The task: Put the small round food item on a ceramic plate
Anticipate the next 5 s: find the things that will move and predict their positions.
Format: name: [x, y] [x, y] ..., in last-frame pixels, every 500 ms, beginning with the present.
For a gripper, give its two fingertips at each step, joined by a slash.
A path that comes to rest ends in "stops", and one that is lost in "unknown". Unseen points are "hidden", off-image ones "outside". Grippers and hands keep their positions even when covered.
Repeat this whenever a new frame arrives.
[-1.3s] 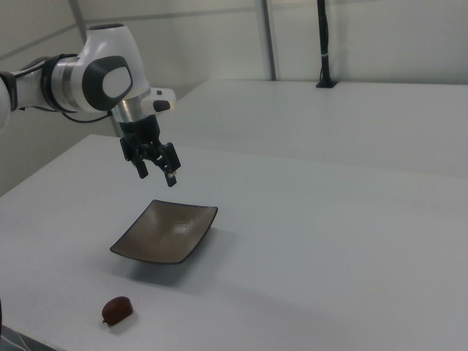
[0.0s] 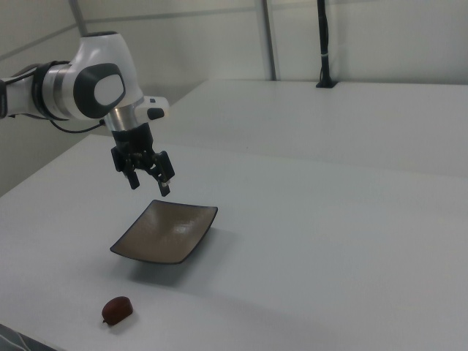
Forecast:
small round brown food item: [117, 311] [117, 311] [117, 311] [117, 311] [117, 311] [117, 310] [119, 301] [123, 270] [142, 255] [164, 243] [166, 242]
gripper: [165, 195]/[137, 189] [147, 229]/[118, 223] [141, 262]/[112, 255] [135, 287]/[105, 280] [132, 312]/[101, 304] [125, 315]/[110, 312] [118, 312]/[113, 311] [123, 275]/[118, 274] [151, 234]/[148, 233] [172, 228]/[153, 220] [176, 215]/[152, 205]

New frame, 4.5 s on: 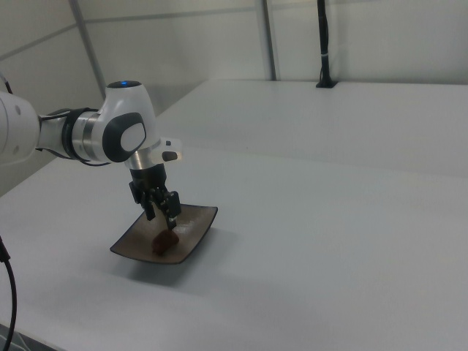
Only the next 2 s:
gripper: [172, 228]/[153, 220] [176, 215]/[152, 205] [176, 197]/[149, 190] [179, 172]/[152, 164] [180, 173]/[152, 165]

